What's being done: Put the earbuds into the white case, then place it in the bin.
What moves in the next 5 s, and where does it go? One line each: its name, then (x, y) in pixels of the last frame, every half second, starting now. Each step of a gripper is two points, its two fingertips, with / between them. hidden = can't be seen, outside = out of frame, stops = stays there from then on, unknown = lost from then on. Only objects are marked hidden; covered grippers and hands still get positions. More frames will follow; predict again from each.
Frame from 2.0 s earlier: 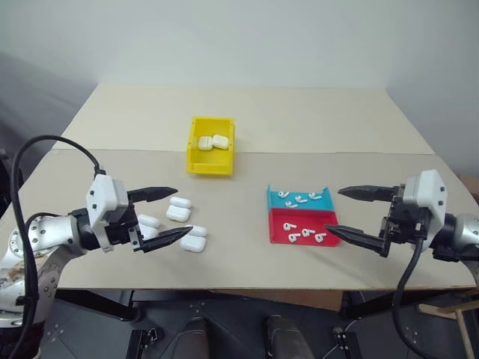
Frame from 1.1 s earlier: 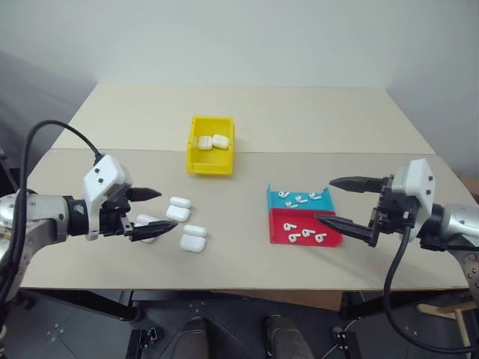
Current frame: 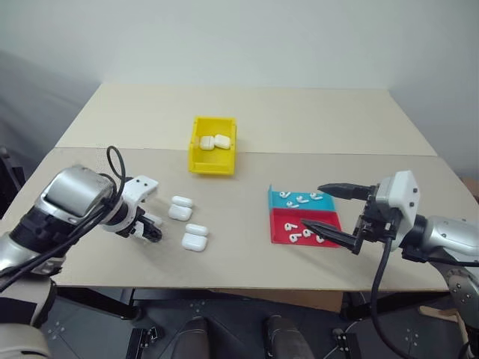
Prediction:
white earbud case: (147, 227) (145, 228) (170, 190) (226, 165) (237, 181) (245, 191) (246, 194) (246, 193) (245, 191) (245, 192) (247, 188)
white earbud: (320, 237) (320, 237) (320, 237) (320, 237) (320, 237) (320, 237) (320, 237) (321, 237) (321, 236) (322, 236) (315, 208)
left gripper: (147, 221)/(159, 238) (144, 221)/(155, 236) (172, 186)/(190, 203) (234, 156)/(243, 182) (250, 170)/(253, 204) (260, 178)/(259, 216) (260, 180)/(262, 219) (259, 179)/(262, 218) (258, 178)/(261, 216) (258, 178)/(261, 216) (261, 175)/(263, 213)
right gripper: (317, 188)/(300, 221) (318, 187)/(300, 220) (322, 179)/(300, 212) (326, 169)/(305, 199) (321, 200)/(311, 218) (323, 224)/(320, 236) (325, 228)/(325, 245) (322, 229)/(323, 247) (320, 230)/(320, 244) (320, 232)/(319, 242) (311, 202)/(310, 213)

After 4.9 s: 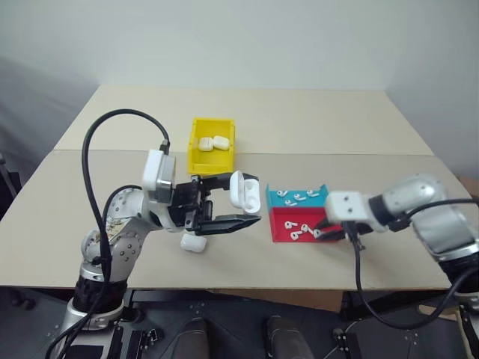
white earbud case: (245, 192) (256, 174) (262, 169) (261, 170) (259, 167) (247, 170) (237, 171) (234, 171) (231, 173) (233, 170) (234, 168)
white earbud: (319, 233) (296, 133) (265, 143) hidden (264, 159) (251, 163) (240, 163) (237, 163) (234, 165) (236, 162) (237, 159)
white earbud: (300, 198) (300, 198) (300, 198) (300, 198) (300, 198) (296, 196) (295, 196) (295, 196) (295, 196) (267, 166) (245, 143)
left gripper: (259, 178)/(261, 218) (269, 163)/(272, 197) (272, 158)/(277, 192) (271, 158)/(276, 193) (270, 156)/(274, 191) (258, 159)/(263, 193) (246, 159)/(254, 193) (243, 159)/(251, 193) (240, 160)/(249, 194) (242, 158)/(250, 192) (243, 156)/(251, 190)
right gripper: (315, 227)/(316, 239) (293, 129)/(286, 138) (263, 140)/(255, 148) (267, 146)/(256, 156) (287, 129)/(272, 148) (297, 158)/(295, 181) (298, 182)/(296, 195) (294, 188)/(293, 200) (293, 191)/(293, 197) (289, 185)/(290, 195) (284, 182)/(287, 196)

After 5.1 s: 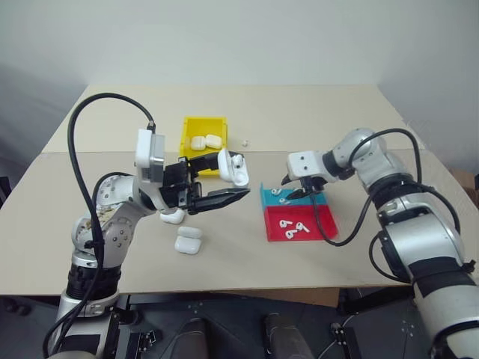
white earbud case: (234, 168) (232, 170) (230, 170) (231, 170) (242, 166) (254, 162) (259, 162) (257, 164) (264, 172) (281, 191) (269, 172)
white earbud: (237, 159) (236, 162) (233, 162) (235, 162) (247, 159) (259, 155) (264, 155) (262, 158) (262, 157) hidden hidden
white earbud: (286, 202) (286, 202) (284, 202) (283, 197) (279, 175) (274, 153) (265, 155) (262, 169) (269, 179) (285, 197) hidden
left gripper: (243, 156)/(251, 190) (242, 158)/(250, 192) (239, 157)/(248, 192) (241, 158)/(249, 192) (252, 155)/(259, 189) (262, 152)/(269, 186) (268, 151)/(273, 184) (268, 155)/(271, 187) (273, 160)/(277, 193) (287, 177)/(291, 209) (272, 159)/(279, 191)
right gripper: (281, 184)/(285, 198) (279, 193)/(283, 204) (278, 194)/(282, 205) (280, 192)/(282, 200) (276, 171)/(275, 178) (272, 150)/(269, 157) (266, 151)/(260, 159) (267, 163)/(260, 178) (264, 169)/(259, 186) (242, 177)/(241, 184) (284, 159)/(282, 162)

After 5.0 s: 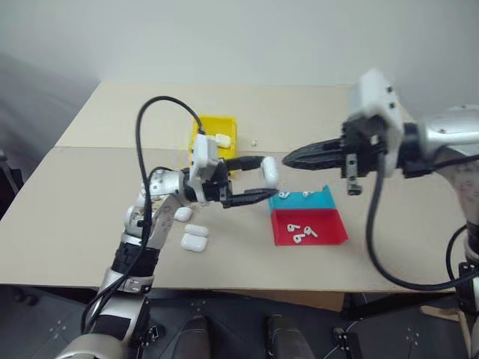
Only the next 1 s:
white earbud case: (269, 172) (234, 107) (218, 146)
left gripper: (272, 159)/(279, 191) (222, 101)/(249, 113) (209, 135)/(231, 135)
right gripper: (284, 159)/(282, 162) (301, 168)/(299, 171) (292, 171)/(290, 174)

